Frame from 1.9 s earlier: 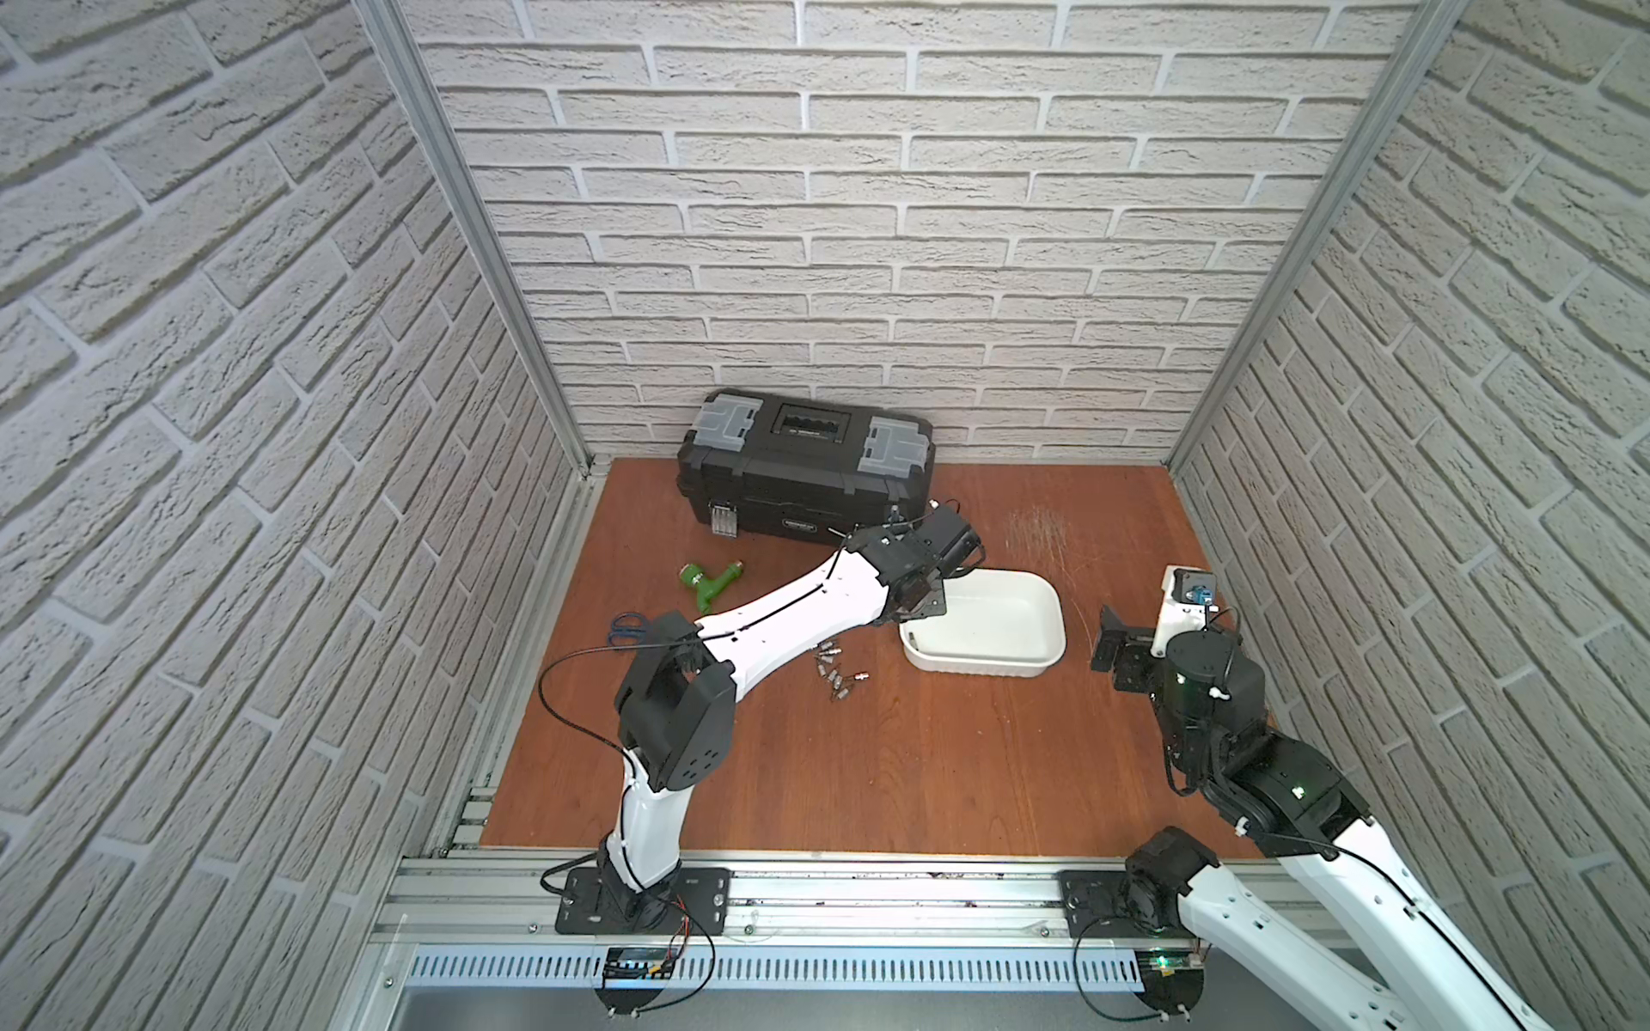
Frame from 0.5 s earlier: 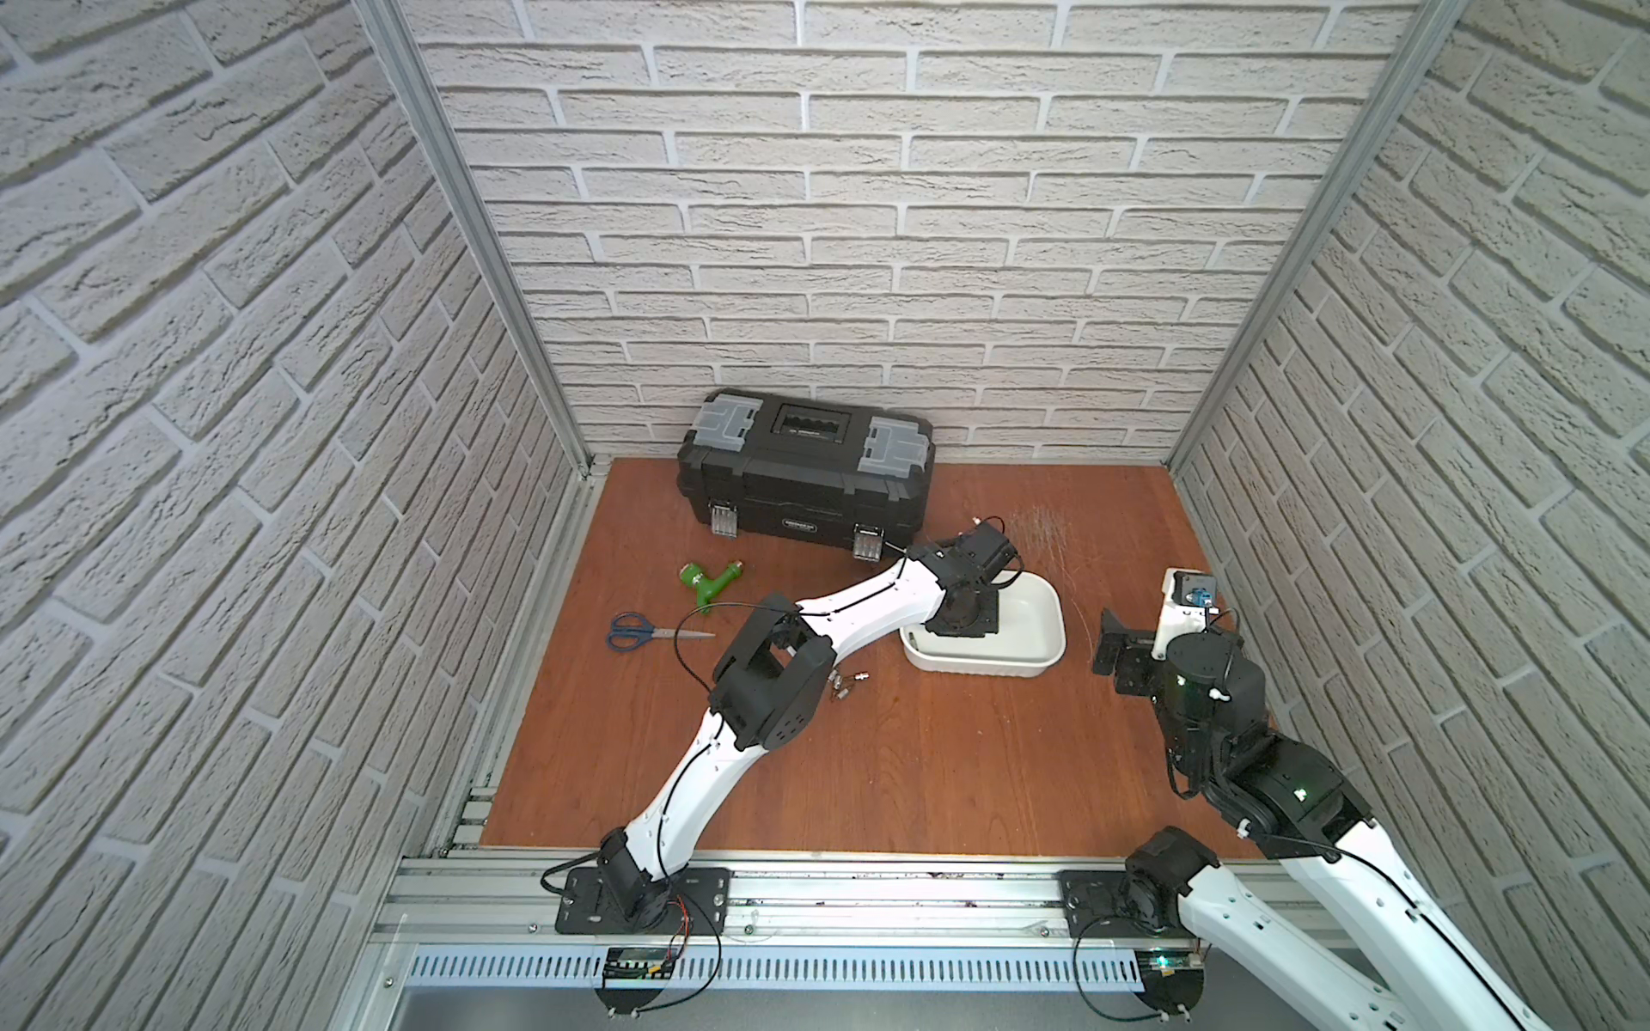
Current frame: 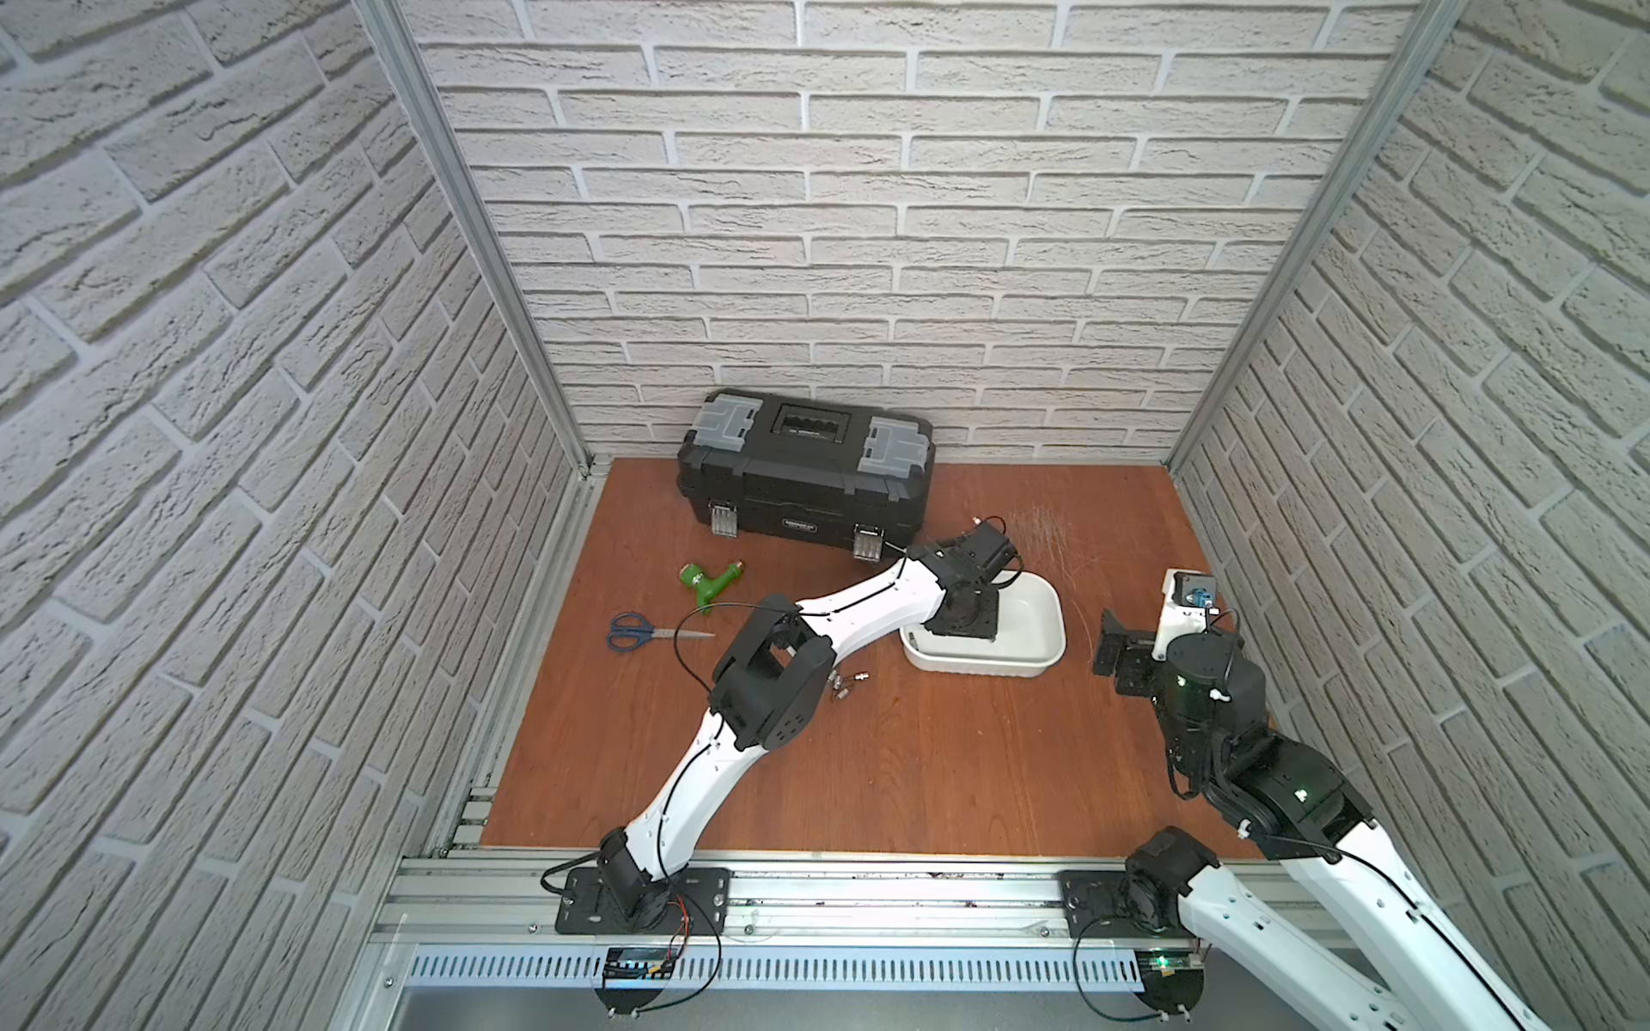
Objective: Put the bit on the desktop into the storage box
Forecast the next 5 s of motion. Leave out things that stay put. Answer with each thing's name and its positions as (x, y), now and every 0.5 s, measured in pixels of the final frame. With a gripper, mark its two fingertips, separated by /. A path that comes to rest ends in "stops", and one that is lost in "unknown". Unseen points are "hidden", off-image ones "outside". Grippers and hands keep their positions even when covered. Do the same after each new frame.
robot's left gripper: (962, 626)/(991, 628) (963, 606)/(1003, 615) (910, 581)/(969, 597) (805, 576)/(867, 583) (714, 605)/(779, 597) (687, 632)/(752, 616) (673, 645)/(738, 626) stops
robot's right gripper: (1105, 613)/(1188, 620) (1107, 612)/(1190, 619) (1100, 605)/(1184, 606) (1034, 598)/(1107, 574) (947, 613)/(1000, 573) (870, 650)/(898, 610) (852, 683)/(868, 648) (857, 688)/(868, 660) stops

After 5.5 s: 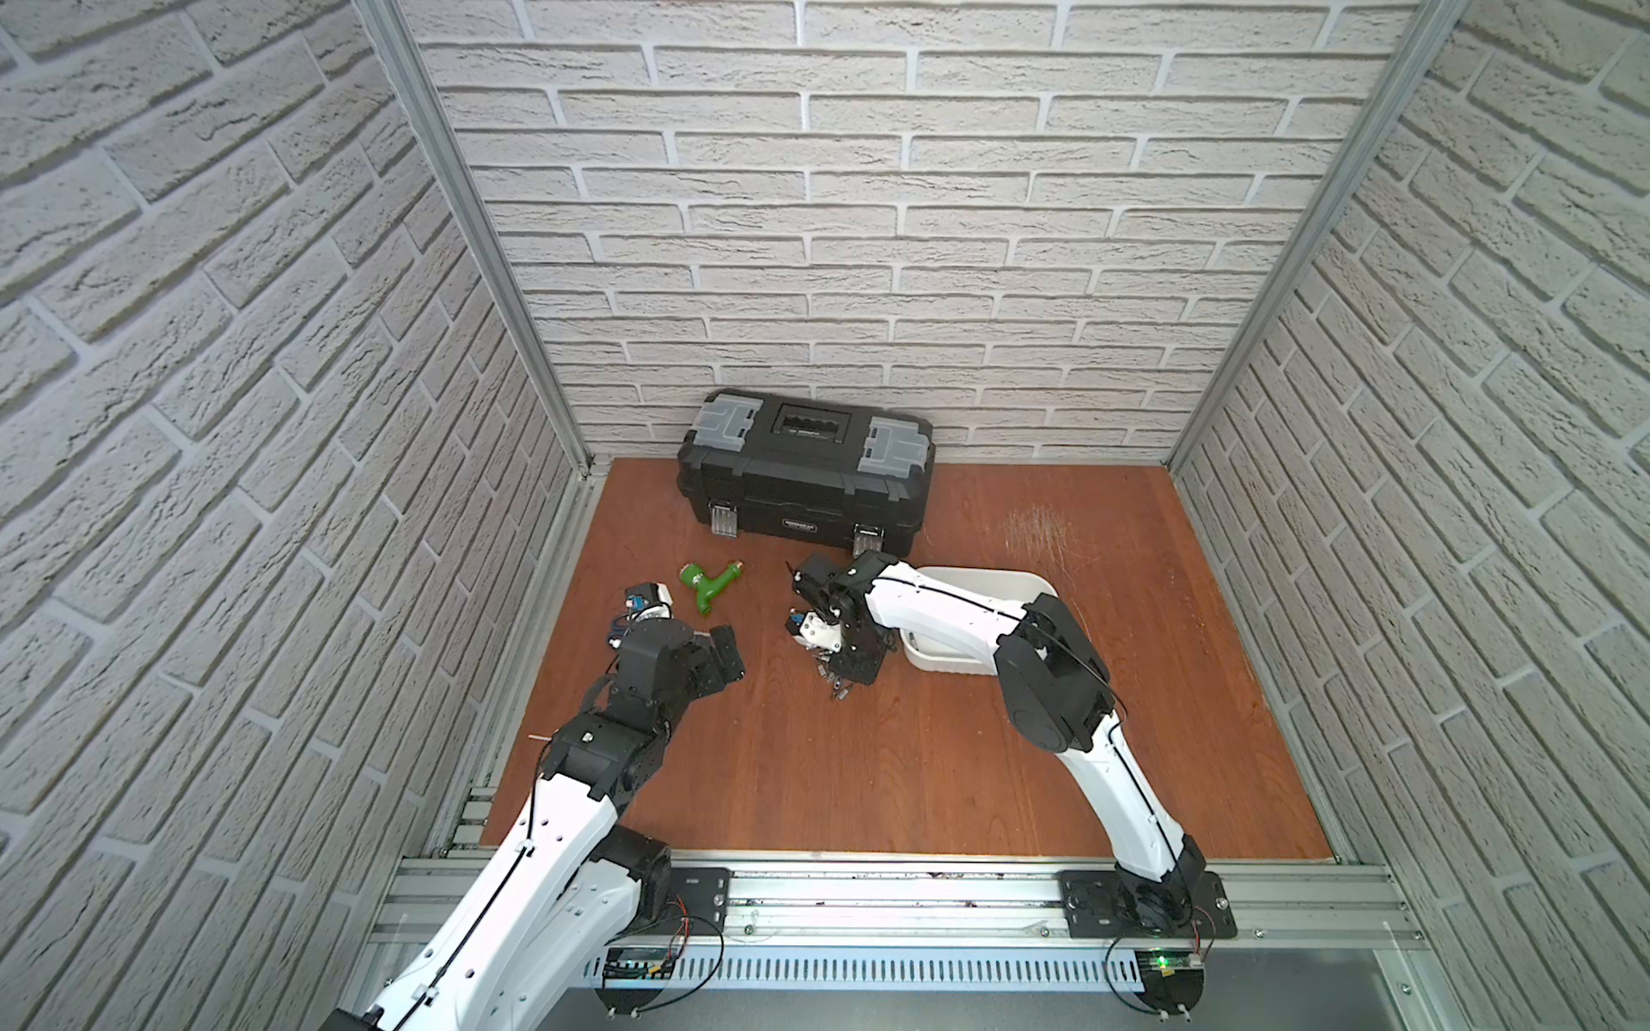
robot's left gripper: (665, 654)/(729, 632) (665, 654)/(729, 631) (663, 659)/(727, 637) (664, 662)/(728, 639) (665, 659)/(729, 637) (667, 660)/(731, 638) (667, 660)/(731, 638) (667, 660)/(731, 638) (669, 661)/(733, 639) (681, 663)/(745, 645) (717, 656)/(777, 649)
robot's right gripper: (862, 673)/(865, 666) (862, 633)/(866, 626) (912, 581)/(918, 574) (971, 598)/(977, 593) (967, 611)/(973, 606) (964, 620)/(970, 616) (960, 621)/(971, 612) (958, 619)/(978, 604) (968, 601)/(997, 581) (977, 594)/(1020, 569) (978, 596)/(1037, 565)

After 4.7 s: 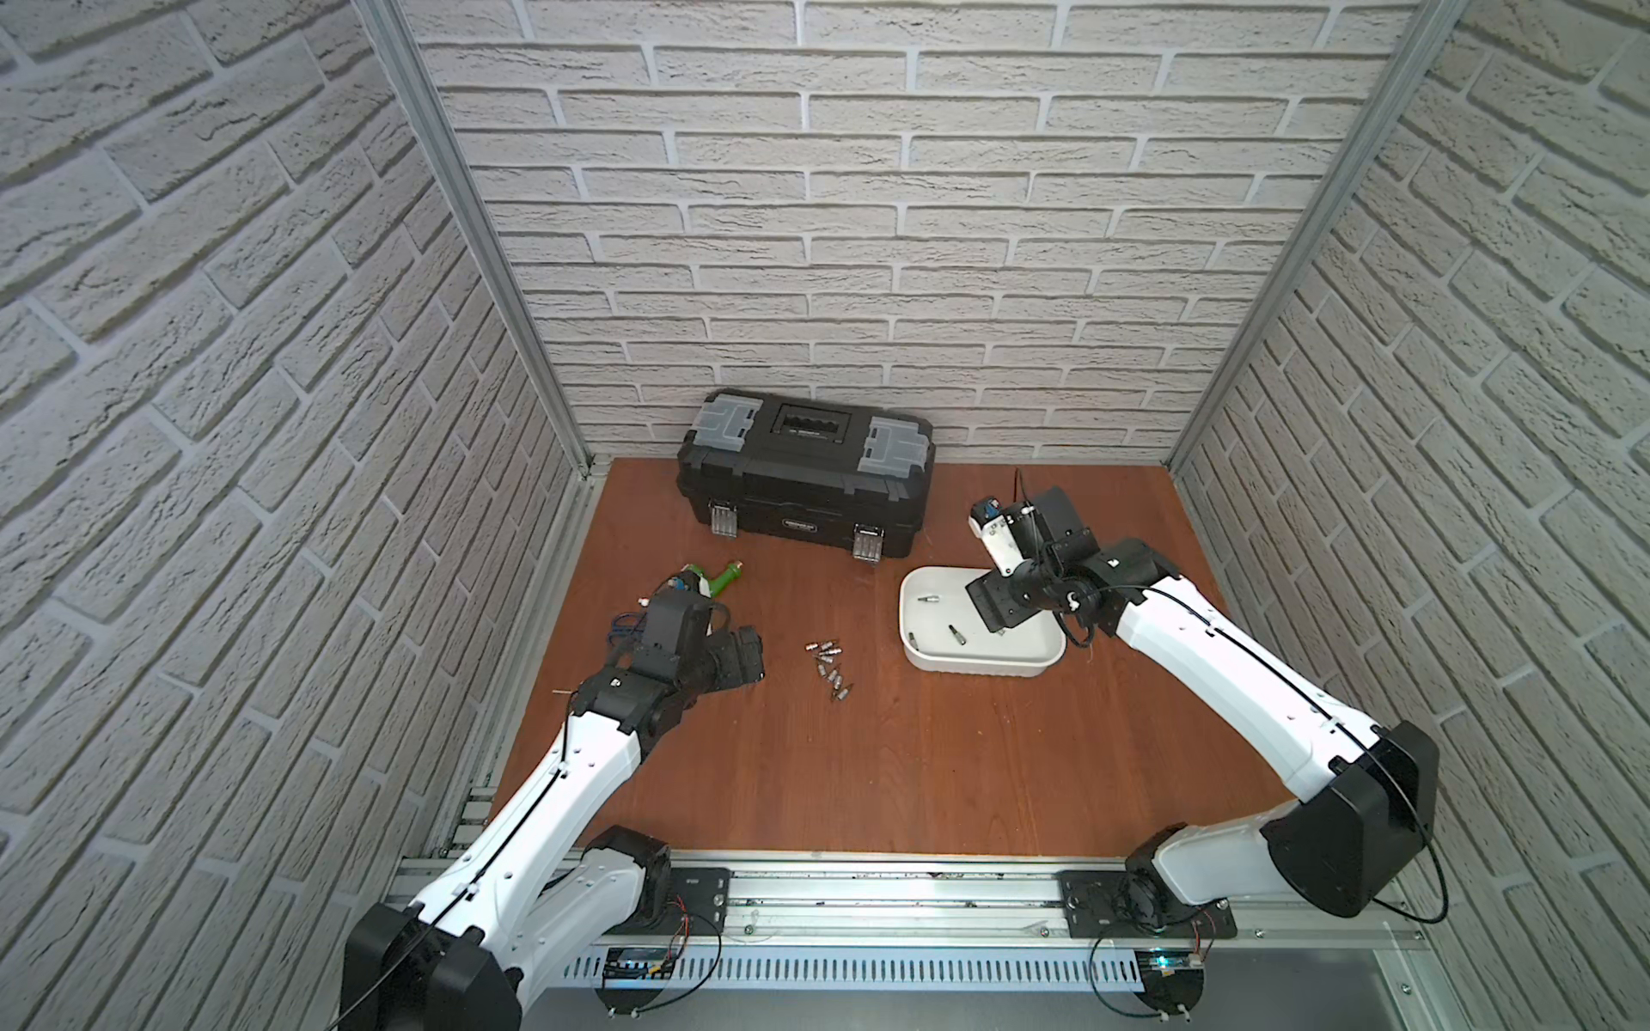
robot's left gripper: (695, 658)/(758, 644) (733, 646)/(787, 645) (786, 636)/(817, 647) (800, 640)/(820, 651) (803, 644)/(818, 653) (805, 643)/(818, 651) (806, 642)/(816, 647) (806, 642)/(812, 645) (814, 616)/(820, 619) (894, 574)/(900, 579) (939, 586)/(944, 590)
robot's right gripper: (976, 599)/(1025, 570) (983, 595)/(1042, 564) (989, 603)/(1048, 574) (992, 607)/(1052, 578) (992, 607)/(1052, 578) (993, 607)/(1053, 578) (994, 606)/(1054, 577) (999, 609)/(1059, 580) (1029, 603)/(1096, 584) (1044, 595)/(1115, 580) (1056, 592)/(1129, 578)

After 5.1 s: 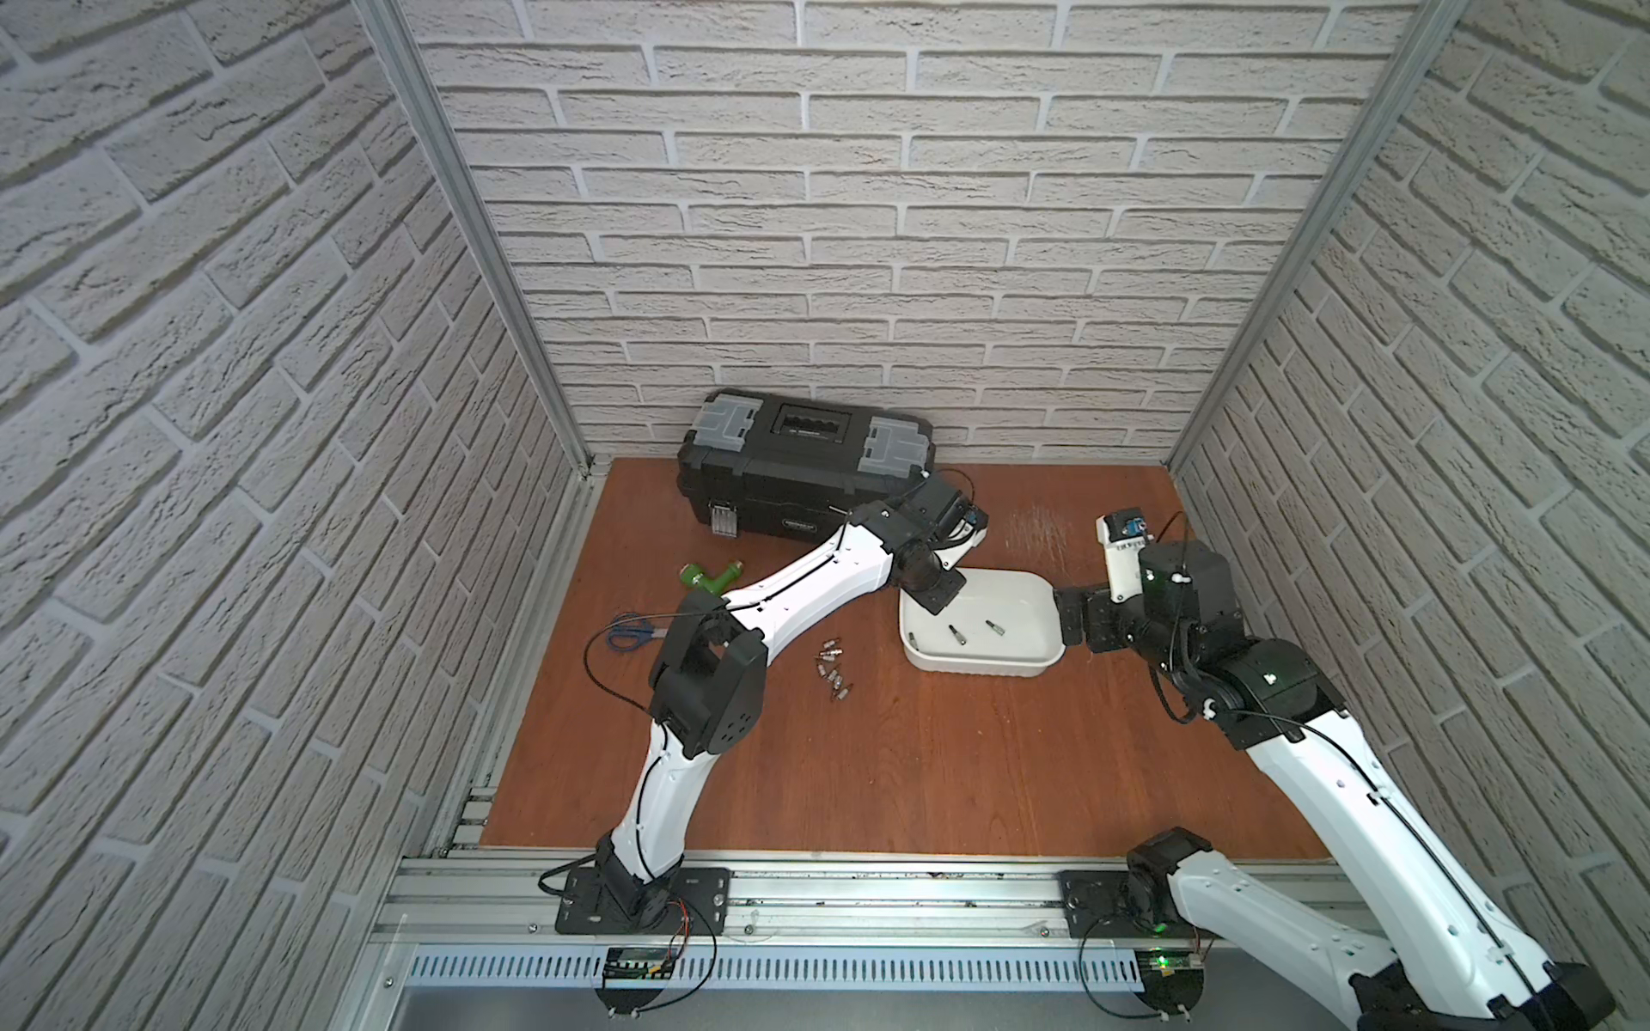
robot's left gripper: (941, 590)/(947, 595) (945, 611)/(950, 615) (948, 619)/(953, 624) (944, 614)/(959, 628) (940, 589)/(970, 618) (881, 578)/(926, 621) (803, 589)/(852, 621) (780, 616)/(820, 637) (812, 628)/(834, 640) (821, 634)/(838, 643) (825, 633)/(840, 642)
robot's right gripper: (1057, 592)/(1131, 578) (1060, 594)/(1135, 580) (1061, 596)/(1135, 583) (1061, 596)/(1135, 583) (1055, 598)/(1128, 583) (1035, 600)/(1104, 581) stops

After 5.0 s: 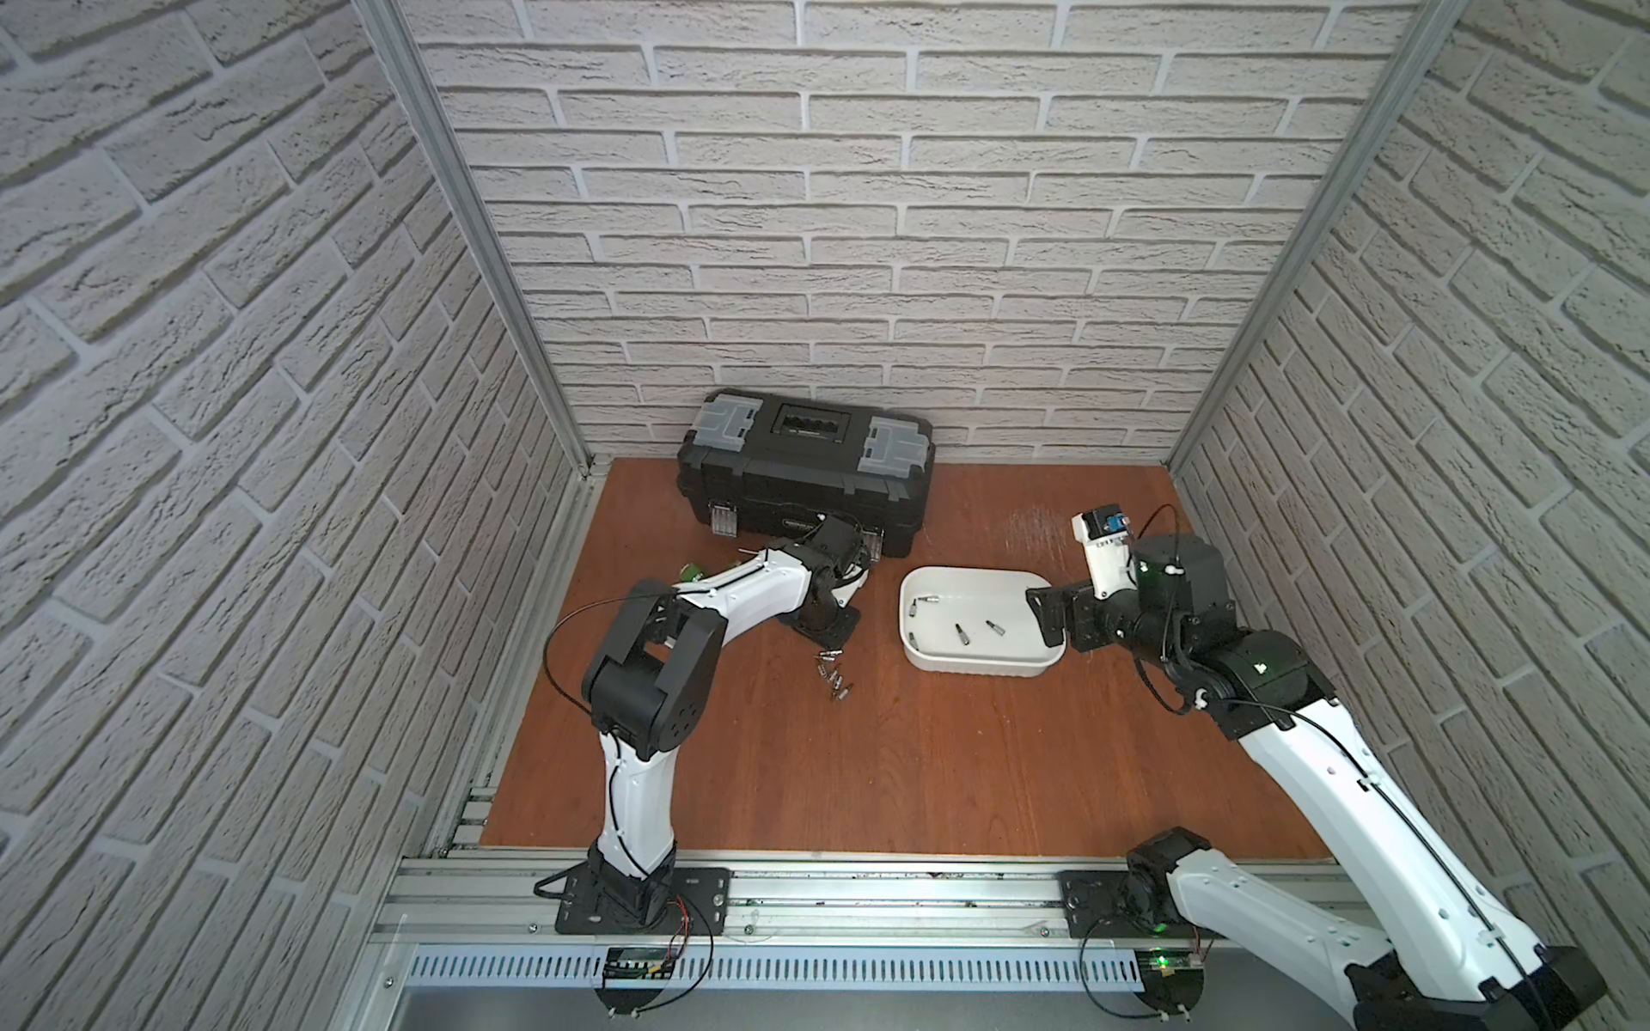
robot's left gripper: (825, 633)/(840, 642) (825, 636)/(839, 644) (822, 638)/(834, 645) (823, 638)/(831, 643) (825, 636)/(830, 639) (839, 616)/(845, 619) (910, 575)/(916, 580) (936, 588)/(942, 592) (947, 602)/(952, 606) (948, 616)/(953, 620) (946, 617)/(955, 623)

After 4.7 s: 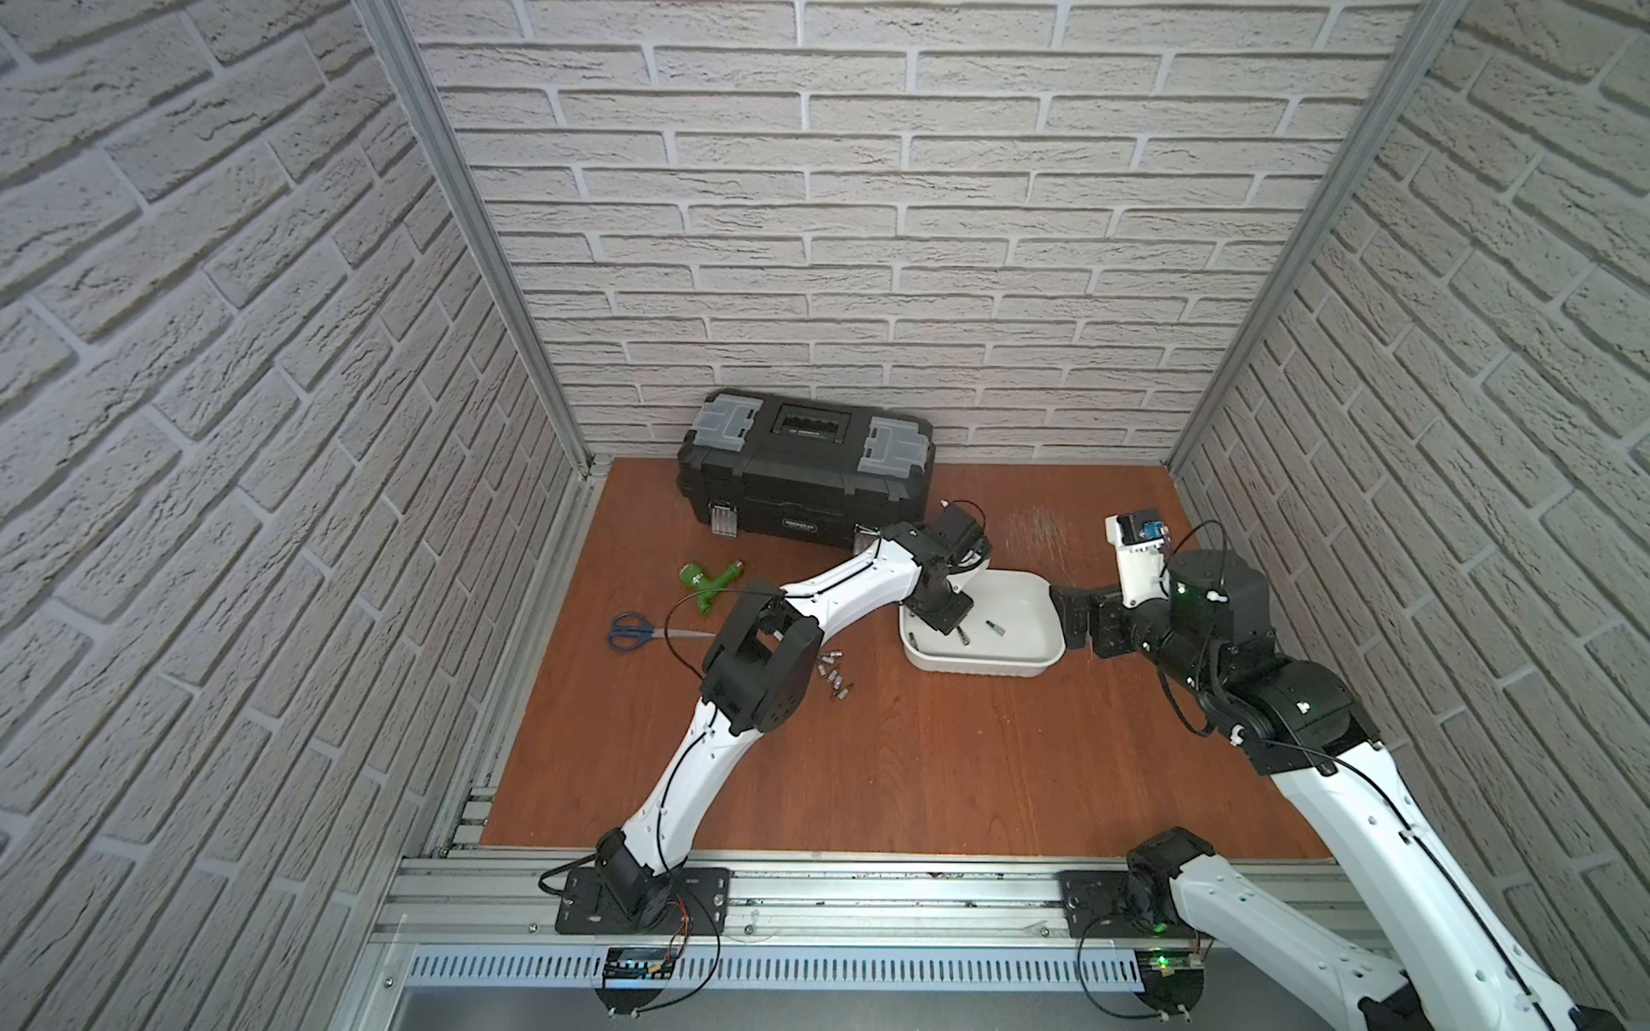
robot's left gripper: (948, 618)/(952, 622) (942, 614)/(958, 627) (939, 595)/(964, 616) (904, 583)/(936, 611) (837, 580)/(878, 610) (736, 594)/(791, 607) (671, 621)/(739, 617) (660, 631)/(728, 622) stops
robot's right gripper: (1053, 589)/(1125, 573) (1053, 590)/(1125, 574) (1053, 591)/(1126, 574) (1050, 593)/(1121, 575) (1035, 602)/(1101, 577) (988, 619)/(1036, 578) (916, 649)/(946, 597) (855, 683)/(868, 639) (852, 701)/(861, 661) (846, 699)/(854, 663) (846, 703)/(853, 671)

